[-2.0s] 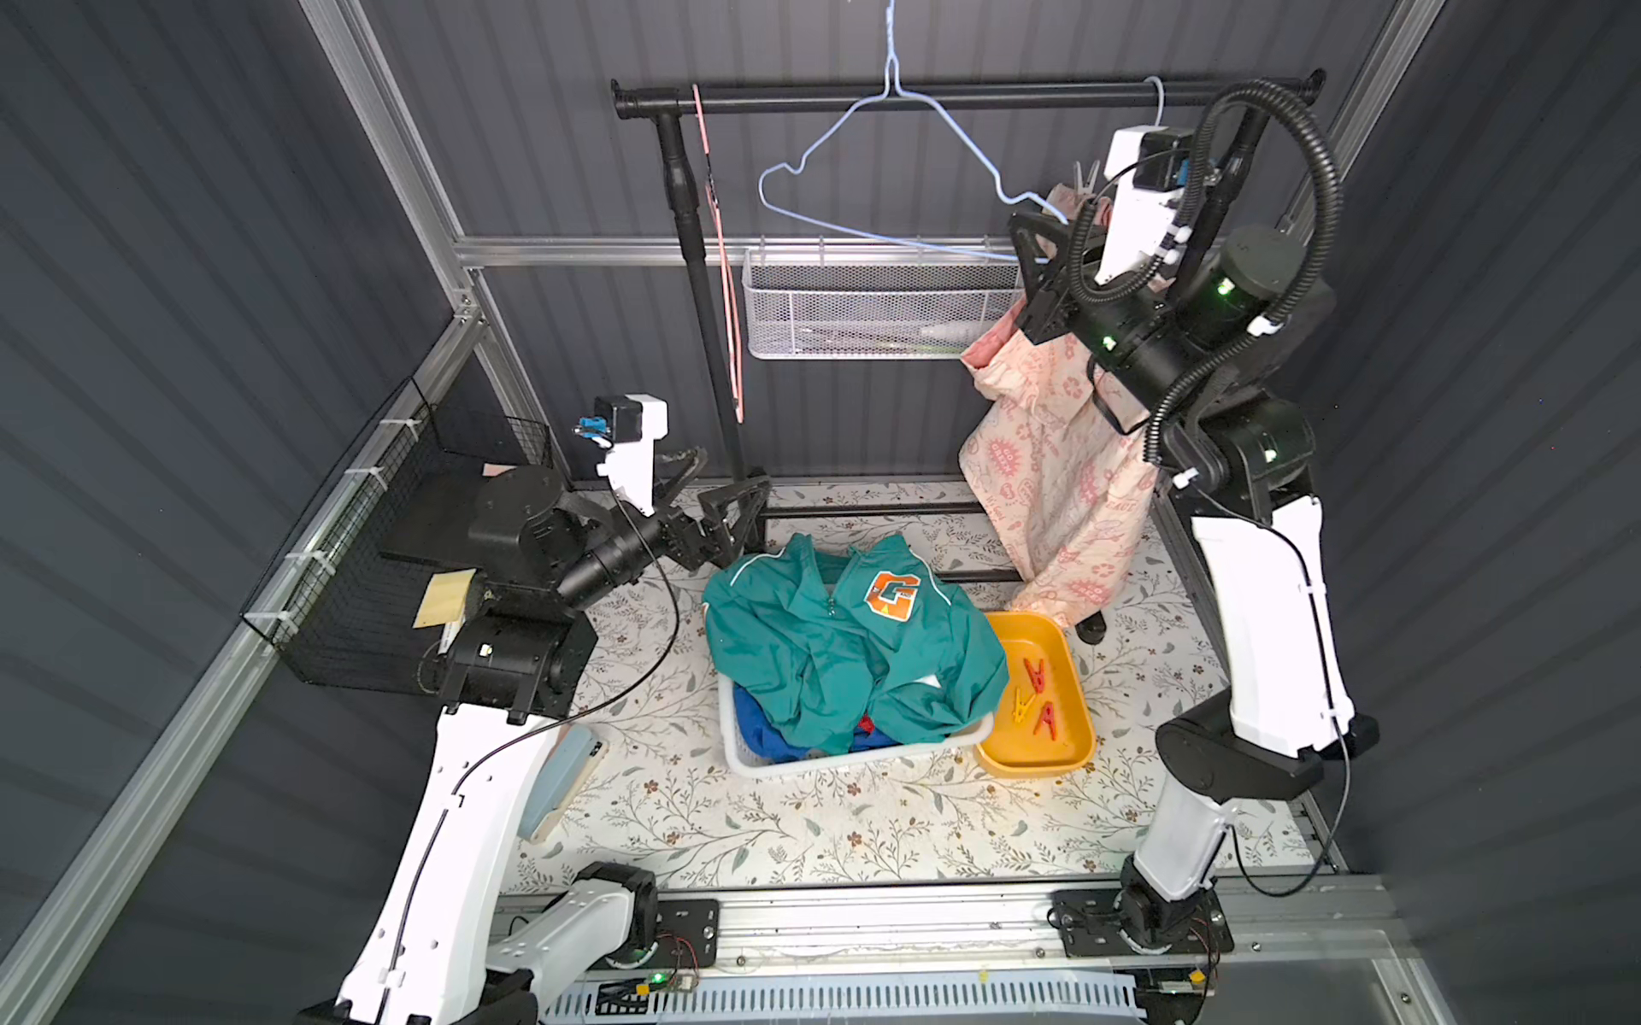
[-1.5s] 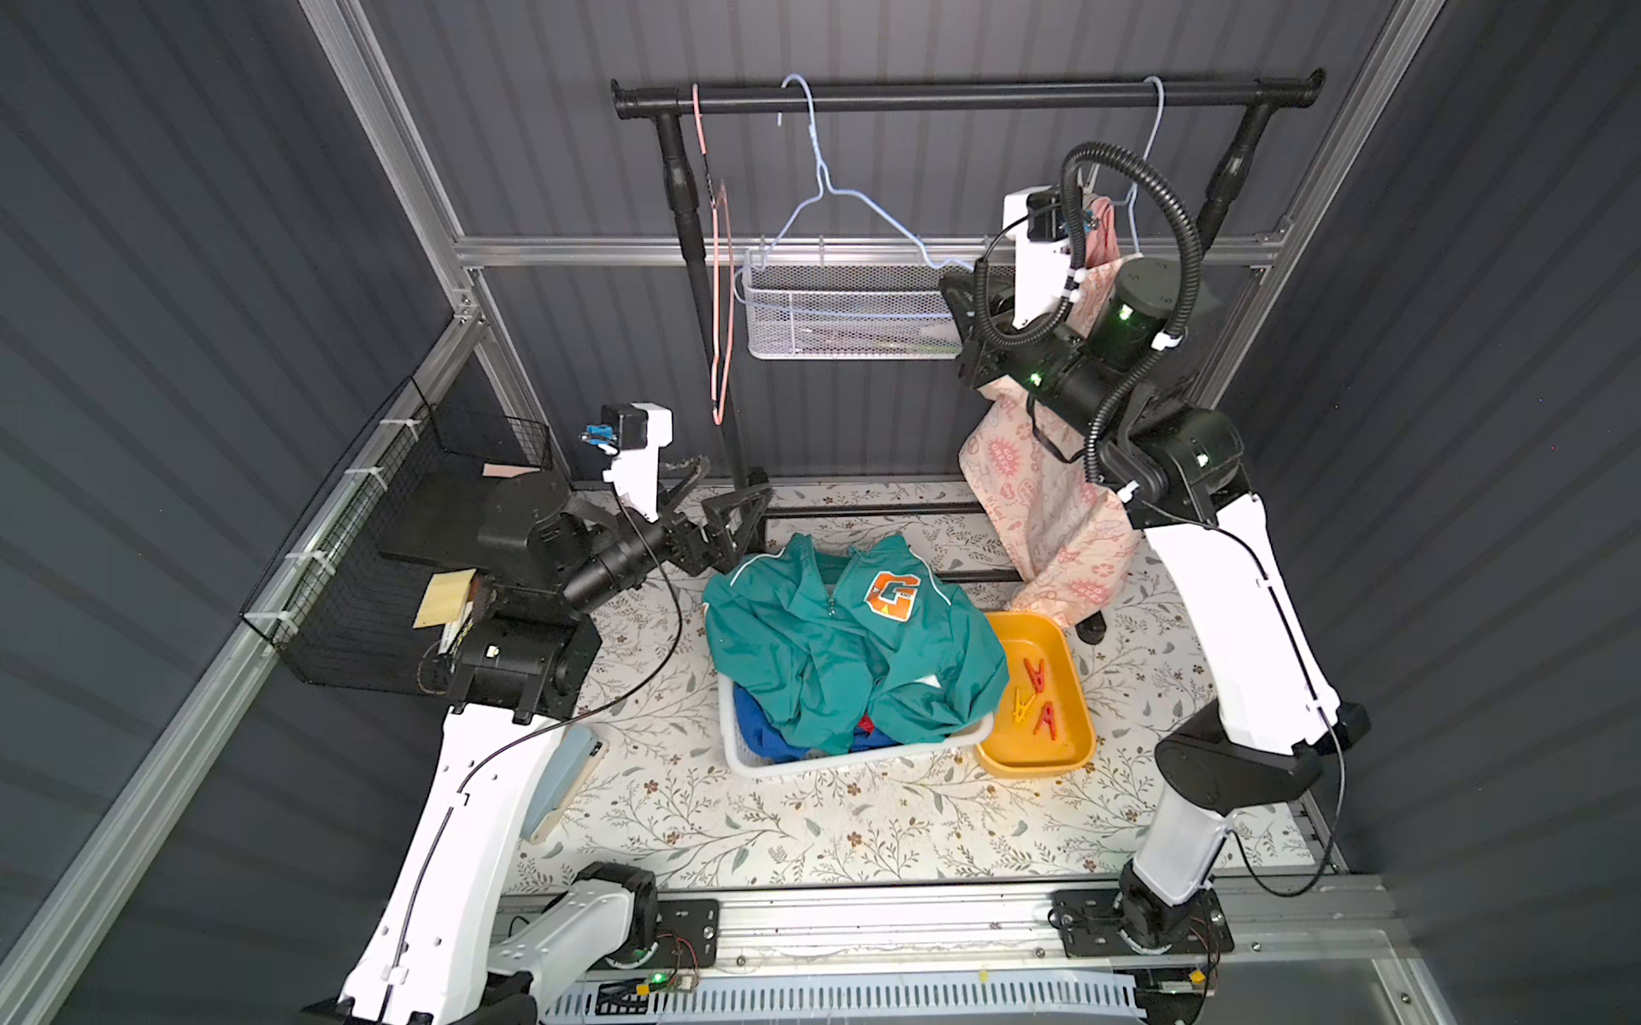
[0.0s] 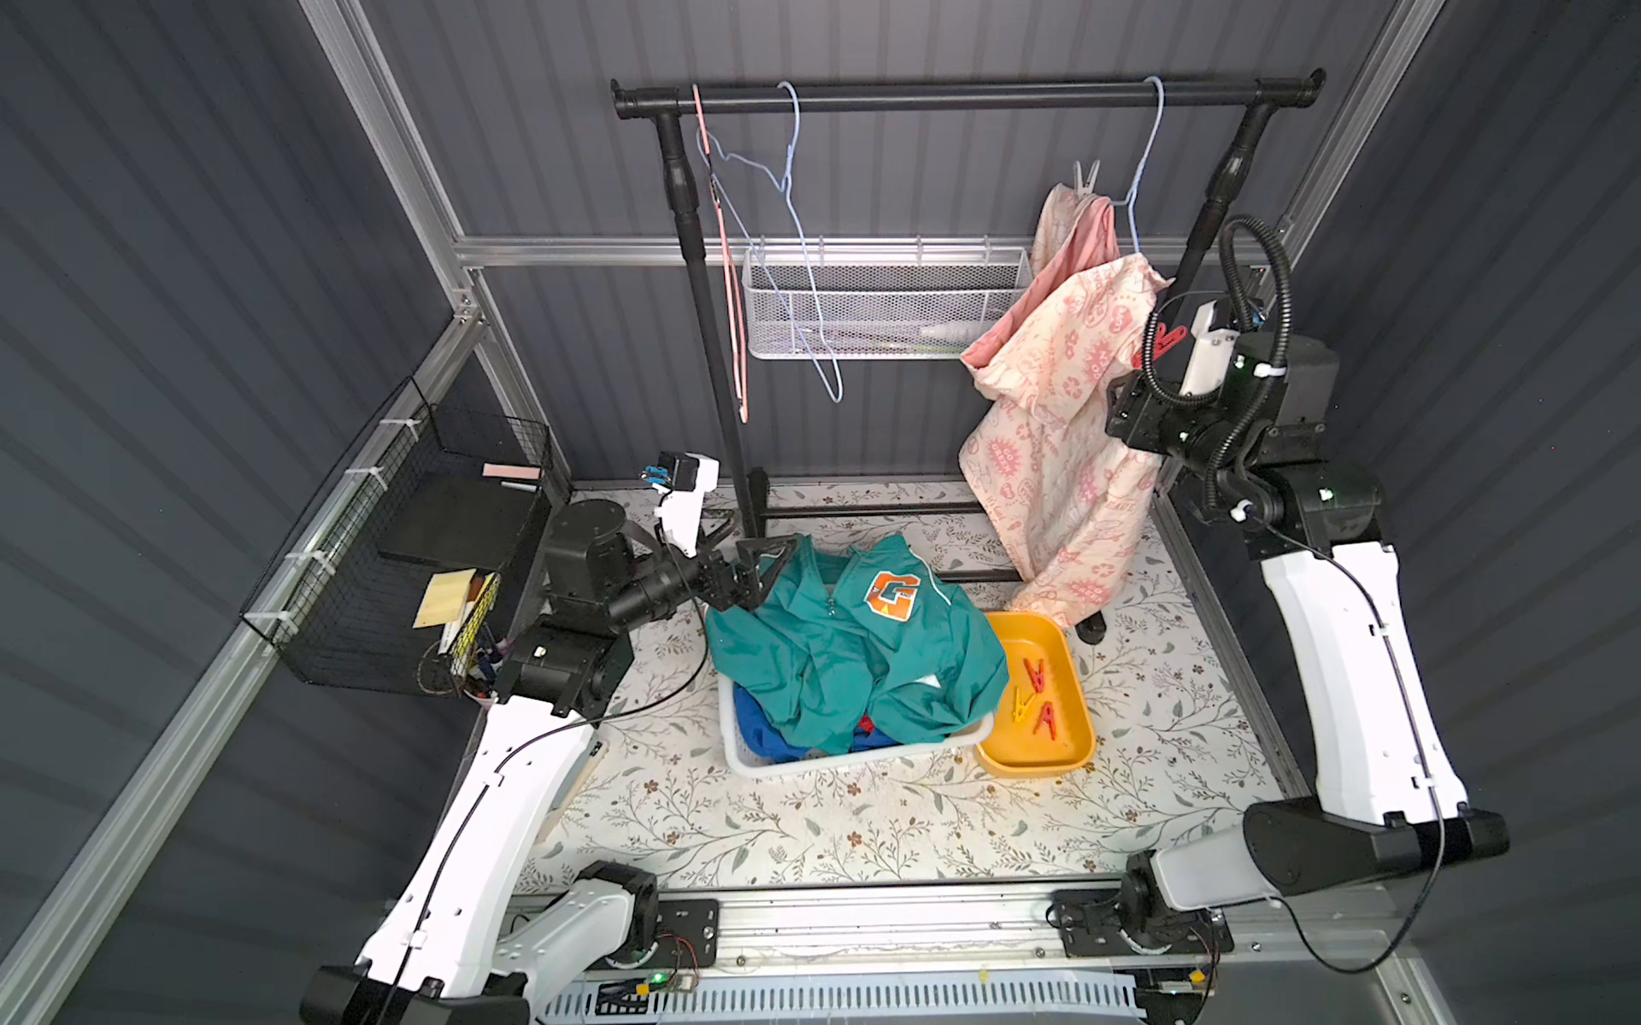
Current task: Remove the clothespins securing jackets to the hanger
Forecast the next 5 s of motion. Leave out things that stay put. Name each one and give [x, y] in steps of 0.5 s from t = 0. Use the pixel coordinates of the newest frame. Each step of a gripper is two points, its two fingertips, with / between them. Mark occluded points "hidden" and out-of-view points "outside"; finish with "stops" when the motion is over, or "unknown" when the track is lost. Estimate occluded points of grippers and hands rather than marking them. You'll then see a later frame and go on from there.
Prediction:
blue wire hanger: [782, 243] [791, 248] [795, 249] [822, 260] [817, 258] [810, 264] [785, 264] stops
pink floral jacket: [1064, 418] [1070, 418] [1077, 423] [1073, 418] [1082, 402] [1084, 418] [1041, 456] [998, 488] [988, 483] [918, 469] [826, 410]
pale blue hanger: [1128, 249] [1134, 246] [1138, 243] [1139, 228] [1143, 201] [1166, 190] [1099, 217] [1030, 247] [1003, 247] [905, 225] [787, 210]
red clothespin: [1161, 343] [1174, 338] [1187, 328] [1206, 305] [1216, 289] [1291, 313] [1299, 353] [1271, 370] [1249, 369] [1126, 297] [1005, 272]
grey clothespin: [1085, 182] [1089, 186] [1092, 192] [1088, 186] [1085, 152] [1082, 118] [953, 143] [871, 182] [846, 194] [767, 200] [641, 177]
robot's left gripper: [744, 516]/[798, 544] [742, 514]/[797, 543] [742, 515]/[797, 544] [742, 512]/[797, 540] [741, 512]/[796, 538] [745, 509]/[799, 529] [737, 488]/[793, 498] [721, 445]/[784, 472] [796, 439]/[796, 439] [844, 488]/[845, 489] [779, 439]/[780, 440]
robot's right gripper: [1109, 386]/[1169, 399] [1121, 383]/[1126, 384] [1133, 366]/[1137, 367] [1146, 348]/[1151, 348] [1125, 335]/[1130, 334] [1215, 354]/[1221, 353] [1186, 407]/[1188, 404] [1157, 434]/[1158, 430] [1145, 435]/[1146, 431] [1039, 363]/[1039, 361] [937, 344]/[936, 342]

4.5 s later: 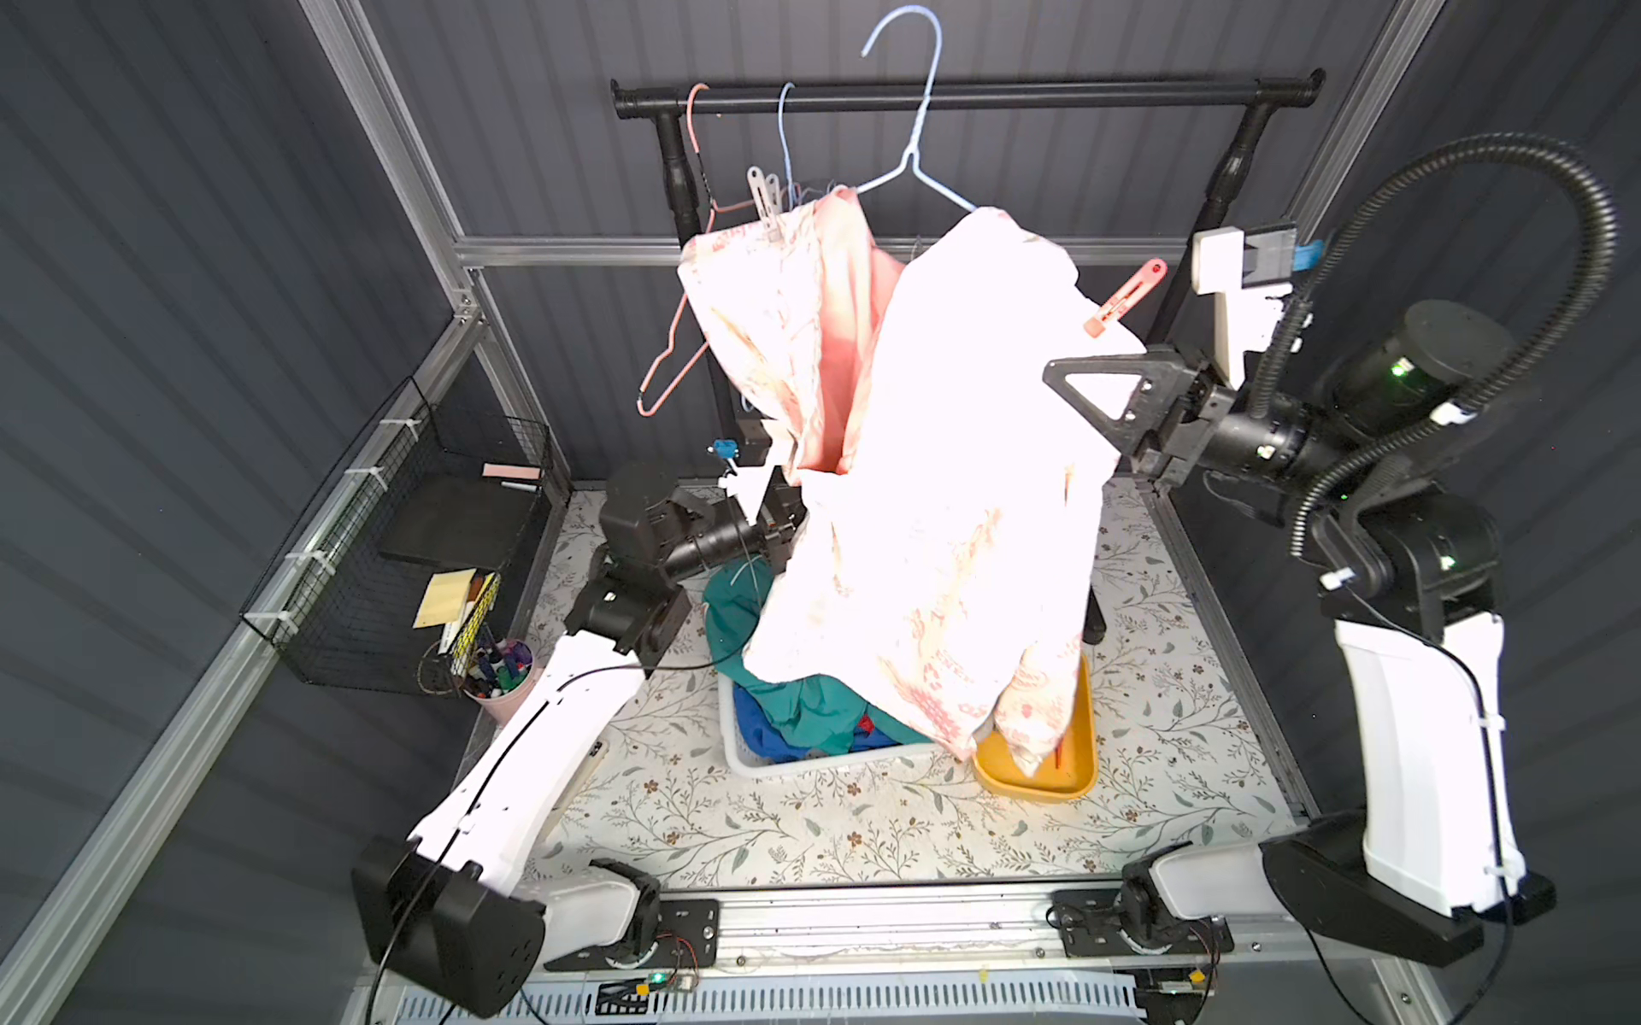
pink floral jacket: [918, 469] [826, 410] [790, 415] [851, 477] [867, 553] [859, 602] [850, 634] [833, 630] [842, 631] [868, 639] [871, 645]
pale blue hanger: [905, 225] [787, 210] [759, 225] [851, 328] [859, 425] [844, 497] [829, 540] [820, 535] [834, 535] [861, 547] [856, 552]
red clothespin: [1126, 297] [1005, 272] [972, 297] [1033, 400] [1028, 479] [990, 538] [958, 589] stops
grey clothespin: [767, 200] [641, 177] [618, 177] [733, 290] [751, 397] [741, 474] [739, 521] [720, 507] [740, 504] [788, 521] hidden
robot's left gripper: [846, 489]/[847, 491] [784, 441]/[785, 442] [752, 435]/[753, 435] [802, 509]/[803, 510] [847, 568]/[848, 569] [828, 627]/[829, 627] [820, 662]/[821, 662] [767, 648]/[806, 645] [763, 626]/[819, 621] [735, 566]/[793, 563] [830, 609]/[843, 615]
robot's right gripper: [1046, 369]/[1046, 367] [940, 344]/[939, 342] [911, 359]/[910, 357] [975, 451]/[974, 449] [979, 533]/[978, 531] [952, 590]/[952, 588] [926, 642]/[927, 642] [922, 632]/[923, 630] [943, 630]/[944, 630] [943, 634]/[945, 634] [931, 621]/[932, 619]

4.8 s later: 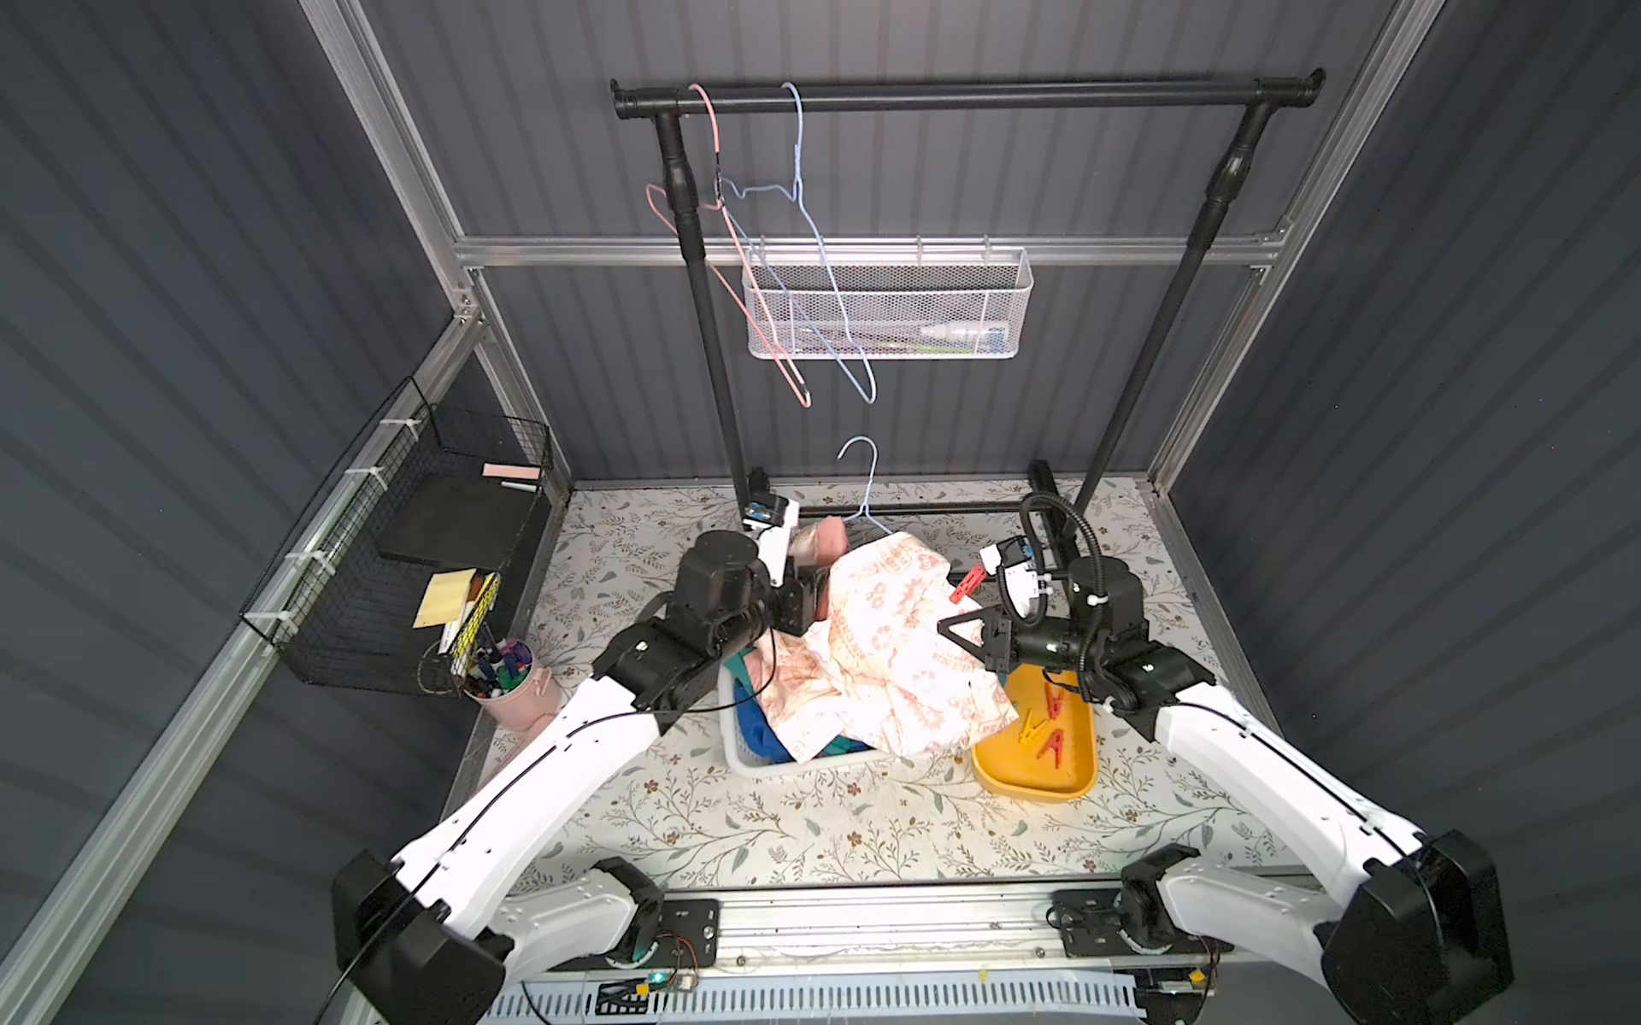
pale blue hanger: [864, 546] [844, 560] [829, 571] stops
red clothespin: [967, 584] [947, 597] [930, 608] stops
robot's left gripper: [796, 559]/[828, 568] [859, 634]/[864, 636] [866, 654]/[872, 656] [829, 590]/[881, 604] [781, 499]/[828, 505] [813, 492]/[840, 500] [825, 491]/[837, 496] [832, 502]/[841, 505] stops
robot's right gripper: [939, 627]/[941, 626] [914, 622]/[915, 621] [914, 654]/[916, 653] [910, 651]/[912, 650] [911, 652]/[913, 651] [911, 651]/[913, 650] [911, 651]/[913, 650] [911, 651]/[913, 650] [910, 658]/[937, 643] [942, 610]/[969, 607] [920, 601]/[940, 601]

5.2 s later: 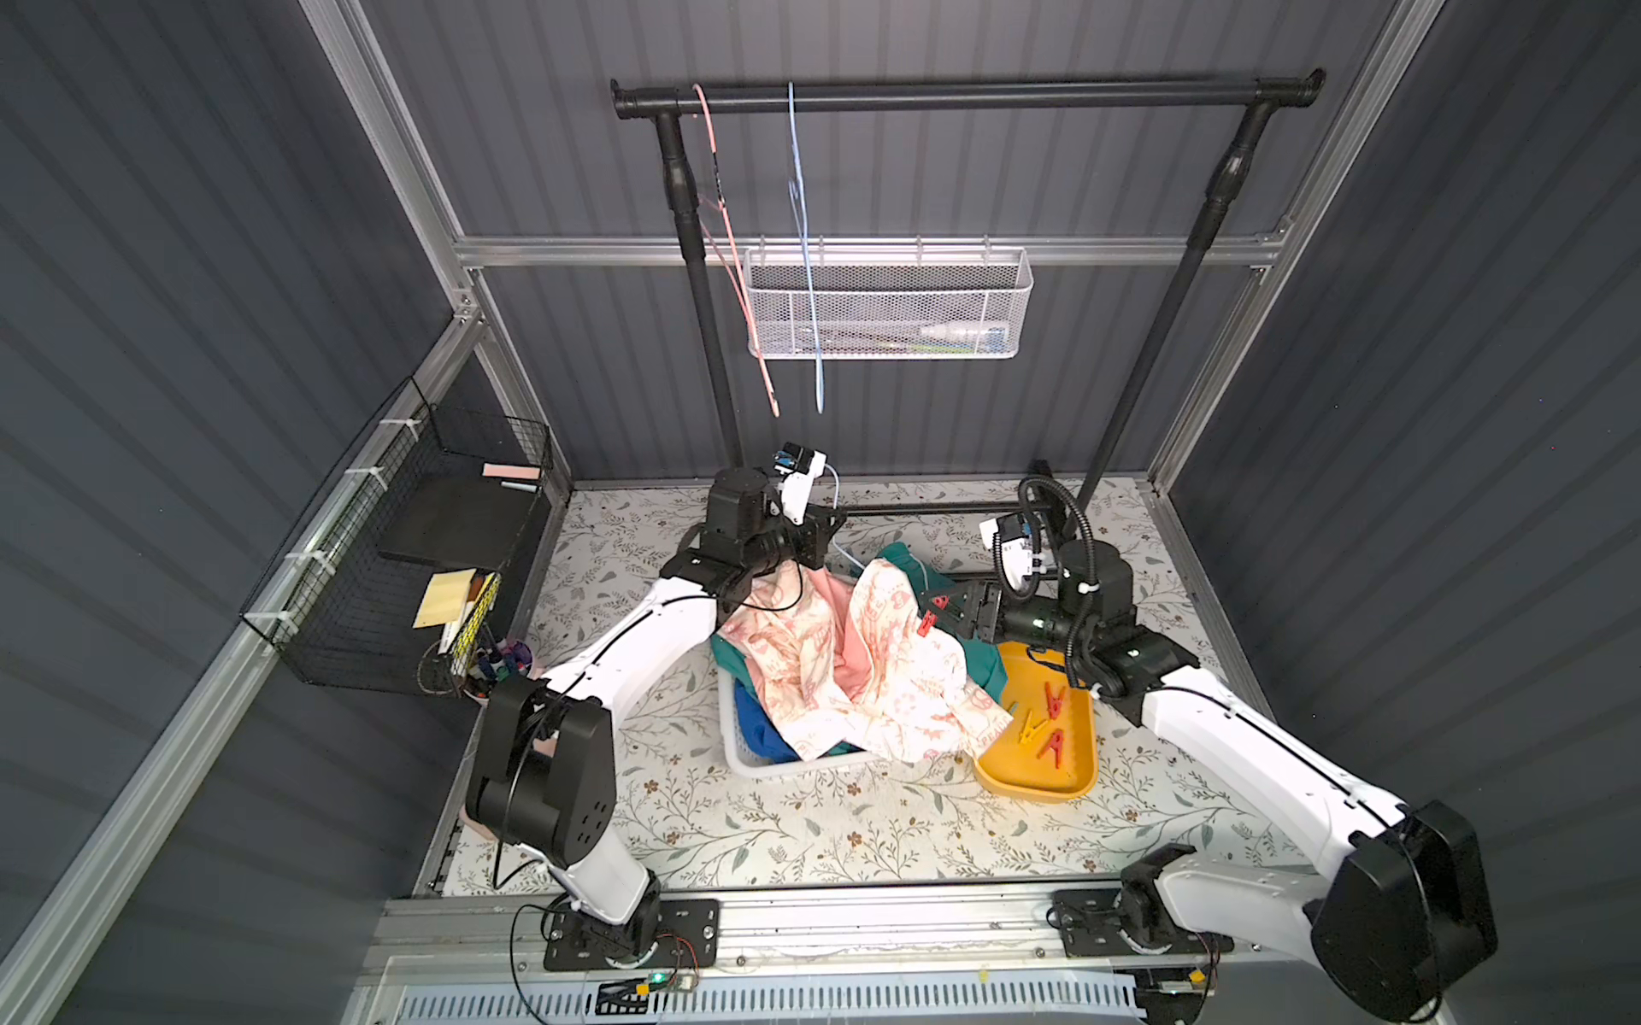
red clothespin: [931, 615] [931, 615] [929, 615] [938, 605] [1035, 619] [1028, 710] hidden hidden [1028, 710] stops
robot's right gripper: [921, 598]/[938, 598] [913, 601]/[928, 601] [918, 601]/[924, 601] [924, 590]/[930, 591] [1039, 604]/[1046, 608] [1027, 644]/[1063, 665] [953, 672]/[981, 670] [939, 685]/[965, 685] [924, 653]/[953, 659] [919, 634]/[964, 640] [906, 596]/[956, 597]

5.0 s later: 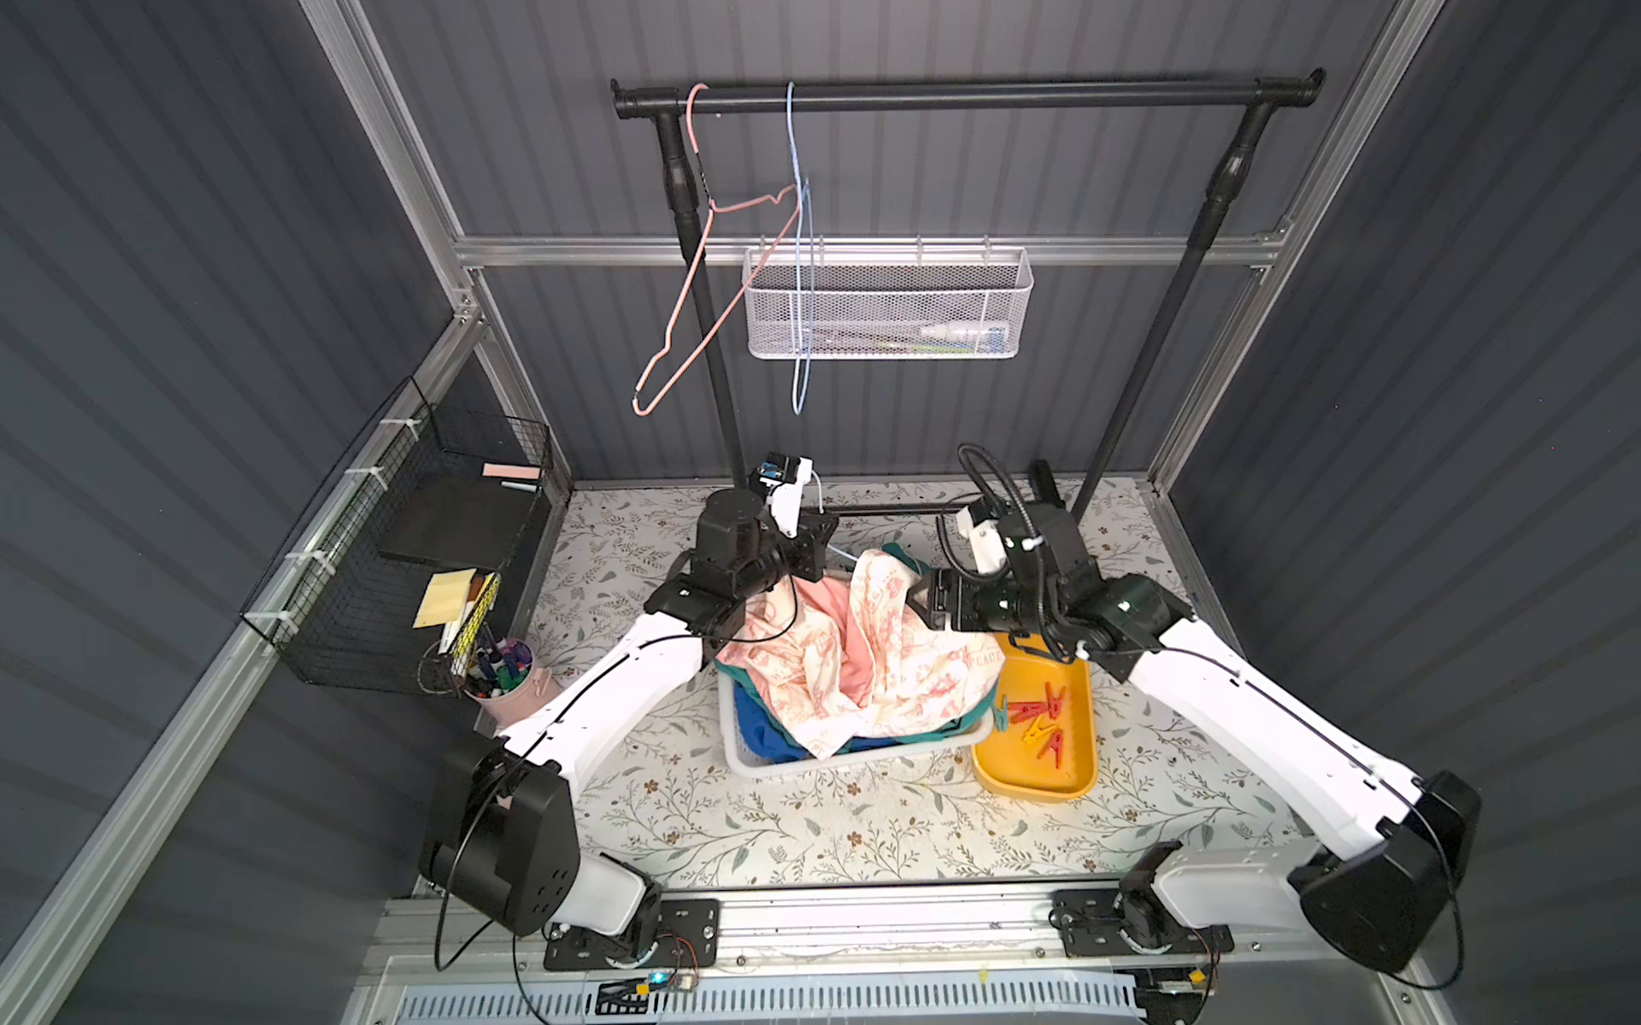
robot's left gripper: [832, 516]/[838, 518] [822, 519]/[829, 521] [838, 530]/[850, 535] [836, 536]/[857, 544] [834, 538]/[857, 548] [834, 537]/[859, 547] [815, 529]/[858, 546] [729, 495]/[780, 505] [728, 512]/[763, 541] [743, 523]/[770, 560] [769, 529]/[788, 562]
robot's right gripper: [906, 596]/[956, 597] [886, 557]/[938, 561] [947, 542]/[1001, 549] [838, 513]/[884, 515] [813, 516]/[839, 516] [822, 515]/[826, 514] [829, 509]/[832, 509] [844, 506]/[846, 506] [863, 499]/[863, 499] stops

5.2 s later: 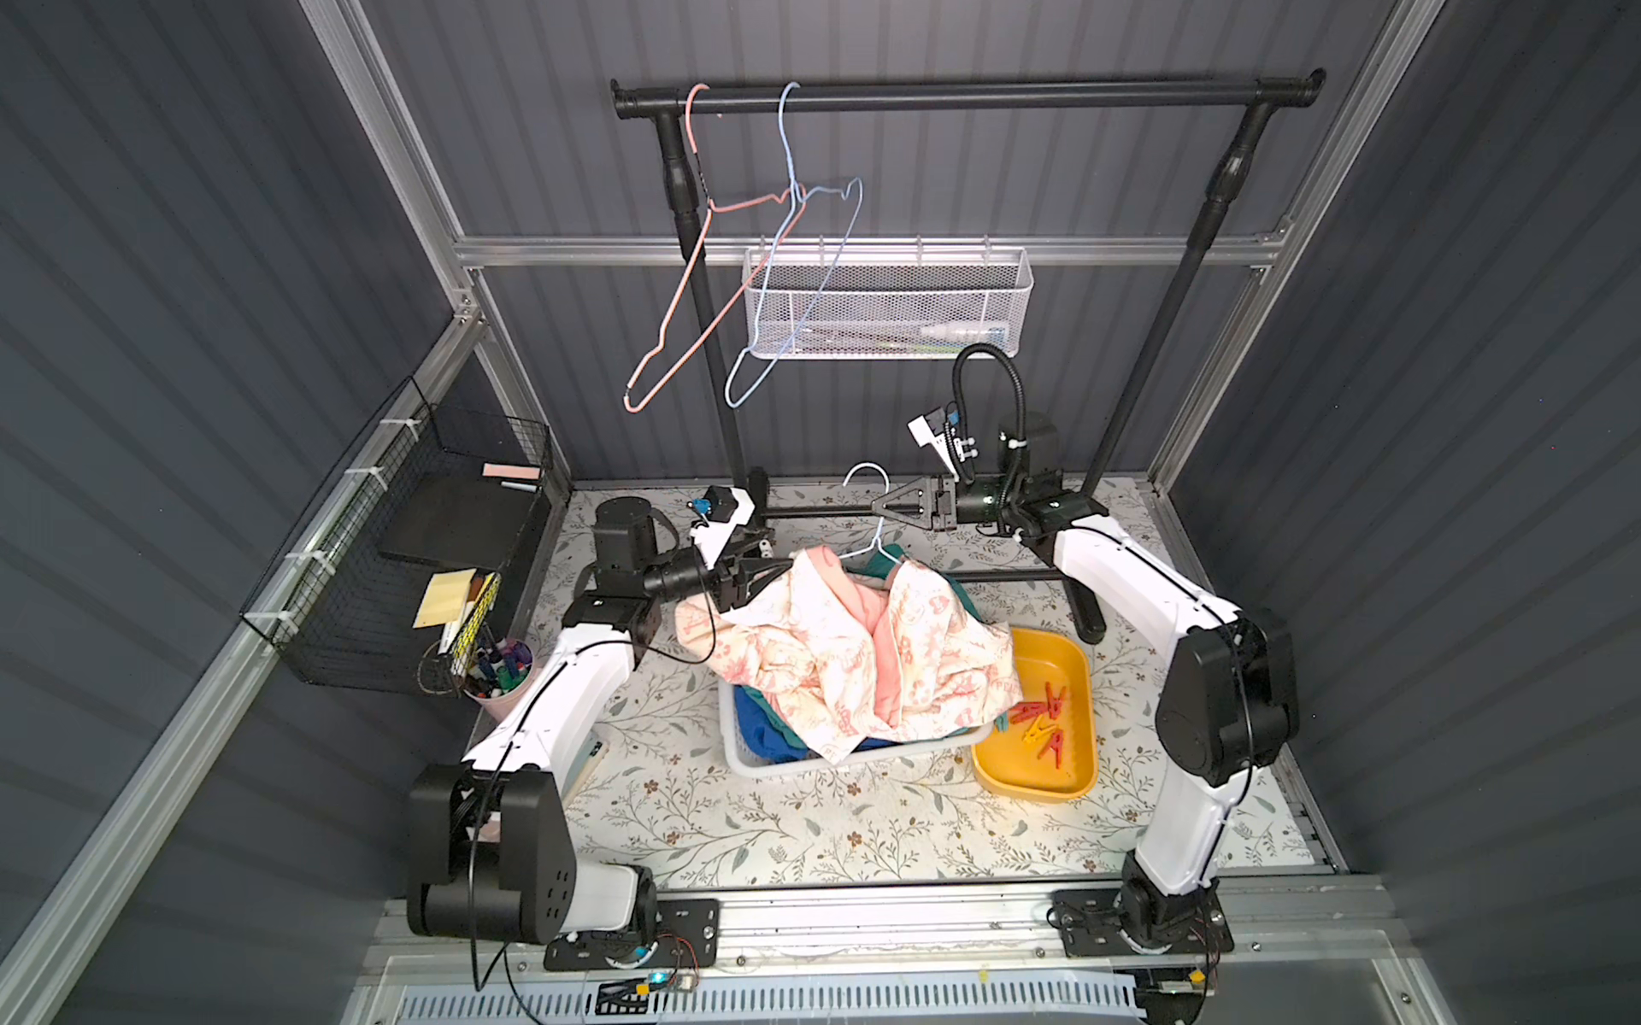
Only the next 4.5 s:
grey clothespin: [769, 553] [771, 556] [772, 556] [772, 556] [772, 556] [771, 551] [769, 538] [767, 533] [796, 533] [809, 533]
robot's left gripper: [771, 532]/[788, 561] [777, 528]/[791, 552] [779, 532]/[793, 550] [782, 535]/[791, 547] [784, 539]/[789, 546] [789, 545]/[793, 549] [779, 502]/[784, 506] [772, 493]/[777, 496] [802, 491]/[807, 493] [815, 492]/[819, 493]
robot's right gripper: [872, 507]/[873, 507] [874, 513]/[875, 513] [875, 514]/[875, 514] [876, 515]/[877, 515] [877, 516]/[877, 516] [878, 514]/[878, 514] [875, 522]/[875, 521] [874, 548]/[880, 548] [830, 560]/[858, 536] [796, 566]/[823, 538]

